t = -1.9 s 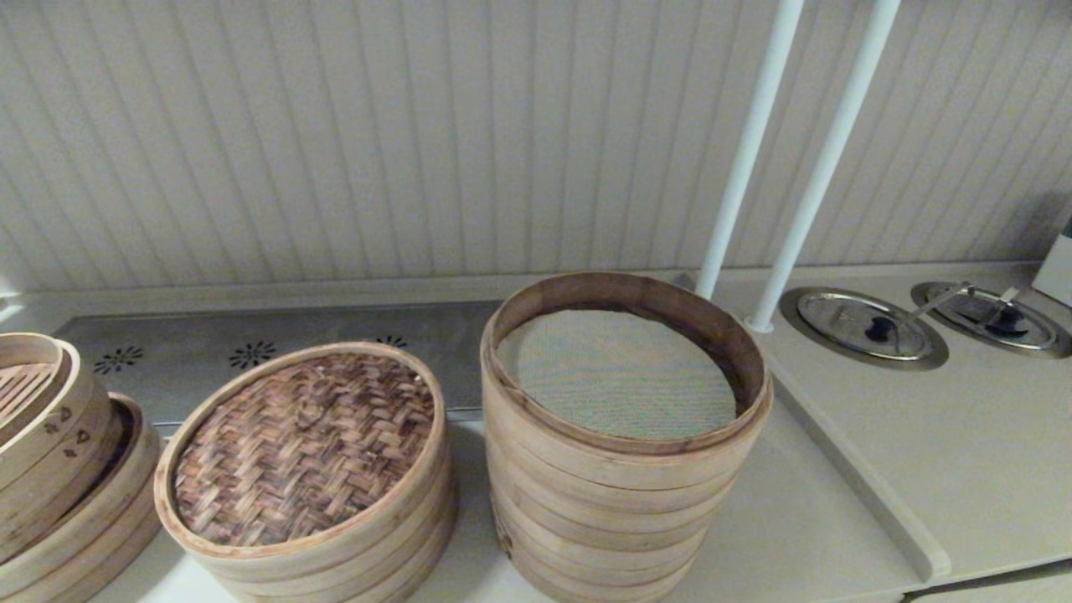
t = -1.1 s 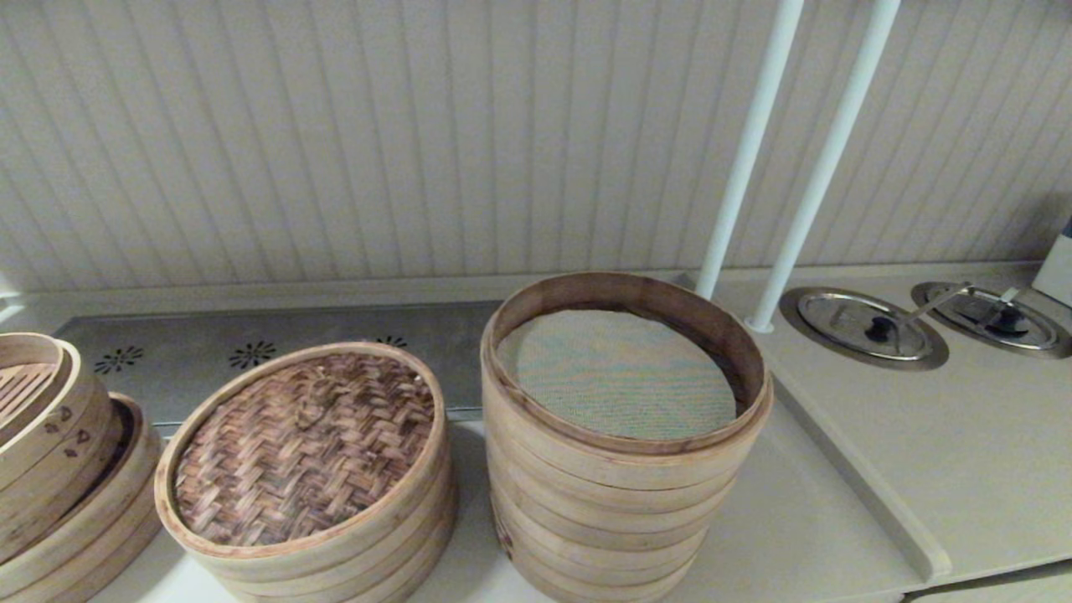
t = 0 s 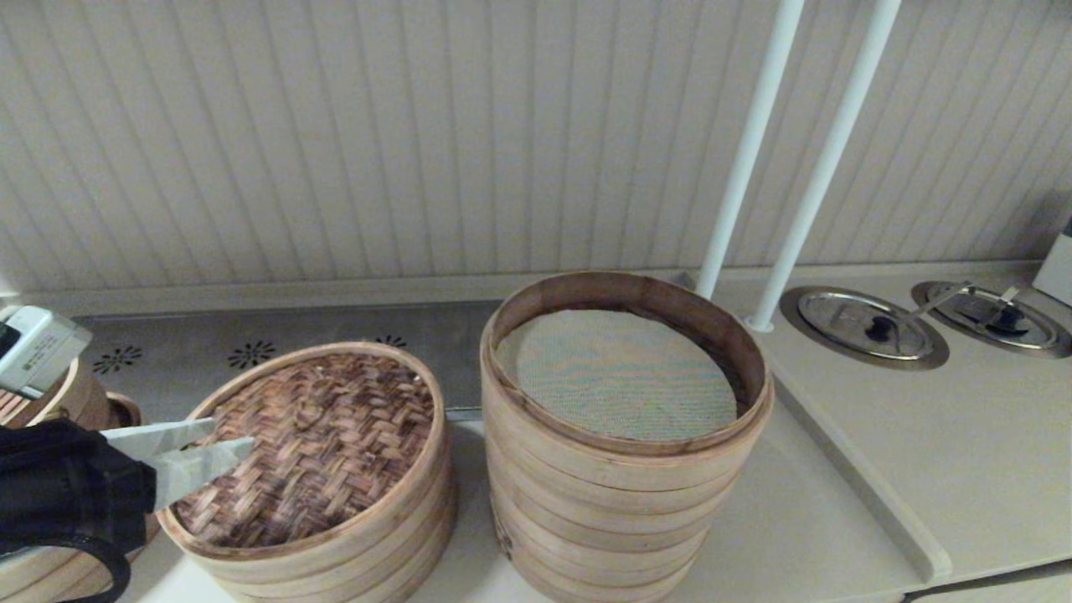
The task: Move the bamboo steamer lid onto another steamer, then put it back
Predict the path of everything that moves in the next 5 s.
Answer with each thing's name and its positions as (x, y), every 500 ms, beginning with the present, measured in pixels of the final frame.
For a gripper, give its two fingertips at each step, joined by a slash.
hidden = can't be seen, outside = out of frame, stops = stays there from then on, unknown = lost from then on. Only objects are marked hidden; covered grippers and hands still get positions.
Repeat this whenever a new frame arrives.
woven bamboo steamer lid: (303, 462) (303, 462) (303, 462) (303, 462) (303, 462) (301, 458) (300, 458) (288, 447) stops
robot's left gripper: (210, 423)/(250, 438) (270, 406)/(329, 428) (281, 407)/(347, 428) (287, 410)/(341, 427) (309, 414)/(310, 415) (299, 395)/(300, 395) (296, 388)/(297, 389) (287, 376)/(288, 376) (283, 362)/(284, 362) (277, 327)/(278, 328) (277, 335)/(283, 337)

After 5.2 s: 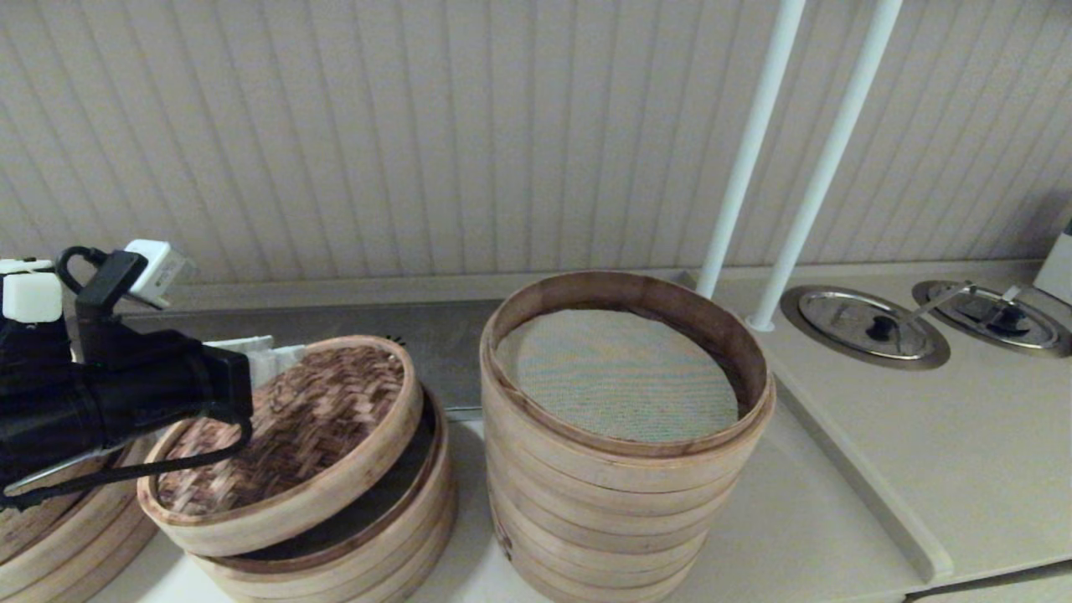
woven bamboo steamer lid: (281, 446) (281, 446) (281, 446) (281, 446) (281, 446) (281, 446) (281, 446) (263, 420) (250, 396) (239, 347) (264, 291)
robot's left gripper: (271, 340)/(301, 346) (265, 364)/(325, 375) (261, 374)/(331, 385) (262, 382)/(335, 387) (272, 385)/(328, 388) (295, 390)/(297, 390) (285, 385)/(286, 385) (275, 356)/(276, 356) (264, 333)/(265, 333) (248, 274)/(249, 274) (282, 191)/(283, 191)

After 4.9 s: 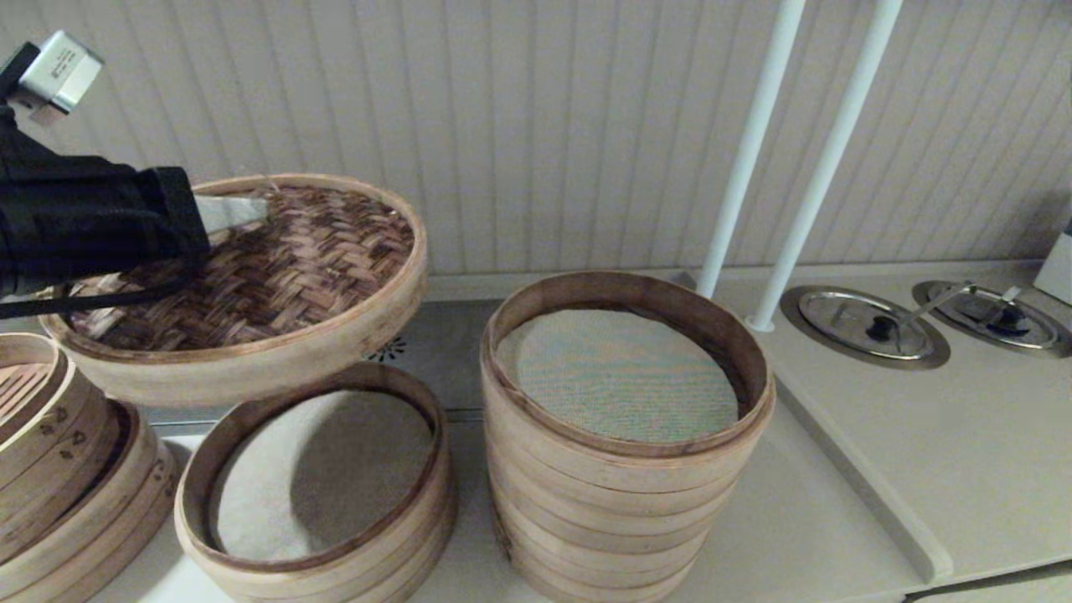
woven bamboo steamer lid: (233, 290) (349, 295) (466, 300) (577, 308) (610, 345) (637, 355) (641, 354) (639, 351) stops
robot's left gripper: (264, 205)/(266, 205) (380, 183)/(381, 183) (515, 196)/(516, 196) (579, 229)/(581, 229) (615, 266)/(616, 267) (634, 279)/(636, 280) (641, 277)/(643, 278) (642, 283)/(644, 283) (641, 280)/(642, 281) (632, 268)/(634, 268) (632, 276)/(634, 277)

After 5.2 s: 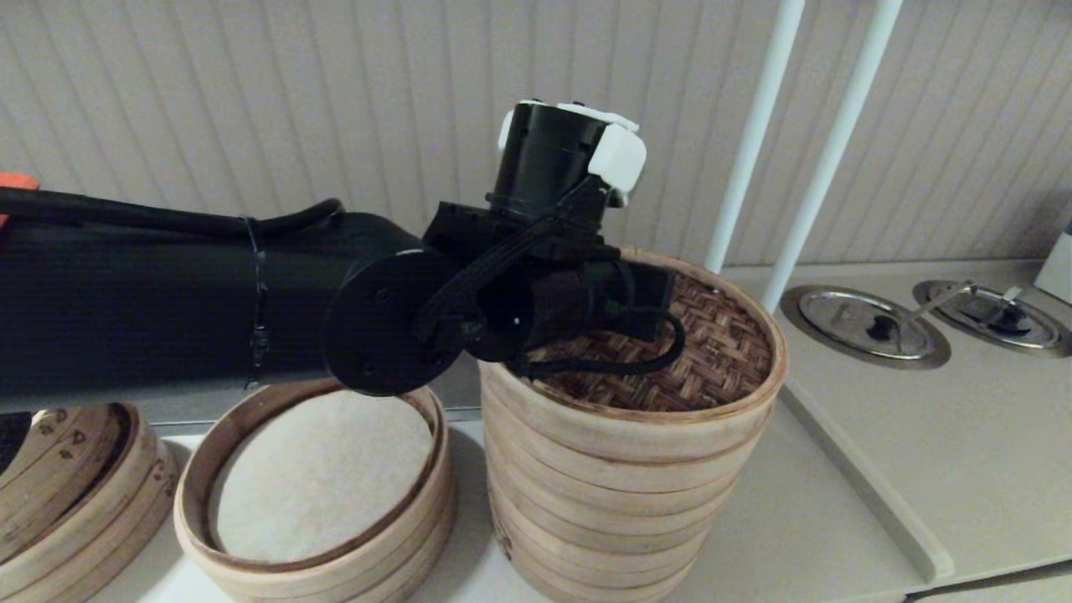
robot's left gripper: (632, 280)/(634, 280) (613, 280)/(647, 289) (579, 247)/(661, 264) (475, 230)/(557, 247) (270, 294)/(272, 295) (166, 438)/(168, 438) (145, 585)/(147, 585) outside outside outside outside

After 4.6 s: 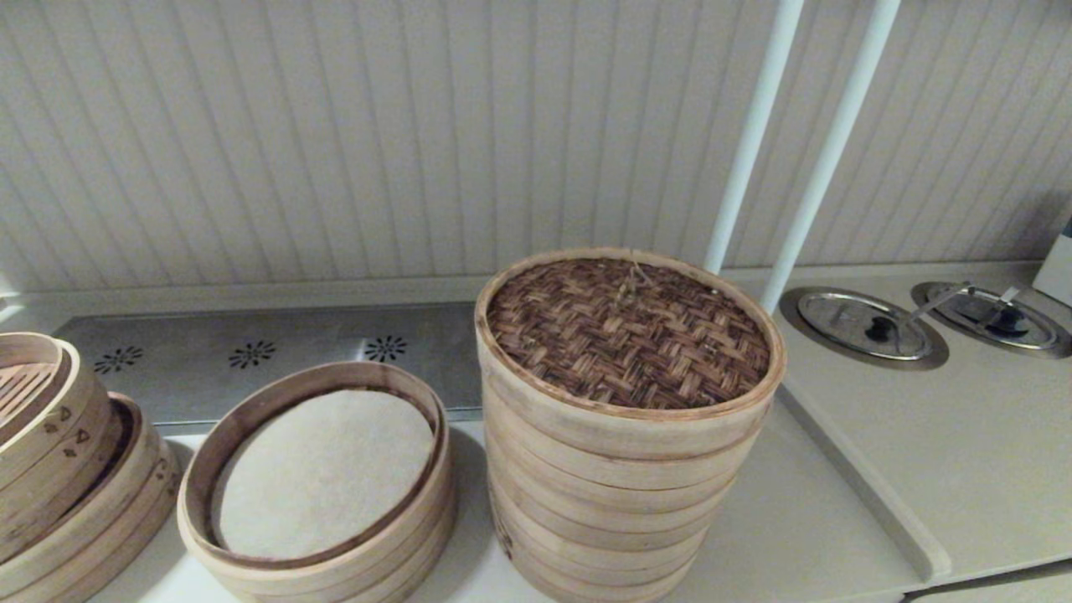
robot's left gripper: outside outside outside outside outside outside (10, 356)/(11, 357) (424, 201)/(426, 201) (581, 260)/(641, 265) (593, 272)/(677, 302) (595, 280)/(687, 317)

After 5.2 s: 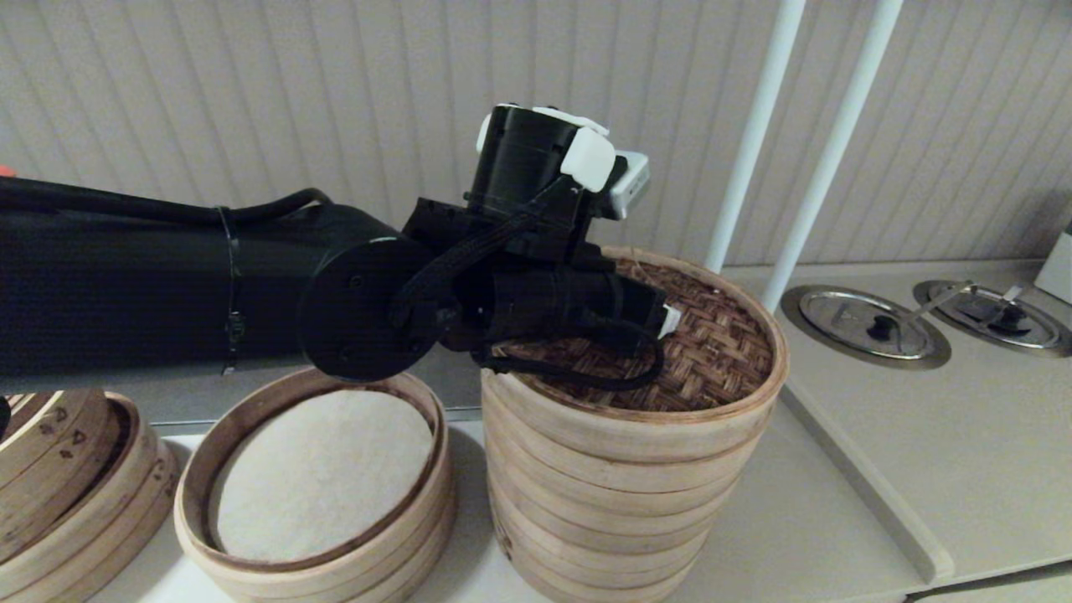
woven bamboo steamer lid: (632, 353) (632, 353) (632, 353) (623, 318) (575, 275) (430, 268) (291, 319) (241, 407) (256, 467) (277, 469) (289, 464)
robot's left gripper: (602, 284)/(676, 314) (631, 293)/(633, 294) (625, 286)/(627, 287) (620, 239)/(622, 239) (575, 193)/(577, 194) (445, 180)/(447, 180) (298, 237)/(300, 237) (259, 325)/(261, 325) (268, 387)/(270, 387) (286, 396)/(288, 396) (304, 395)/(306, 395)

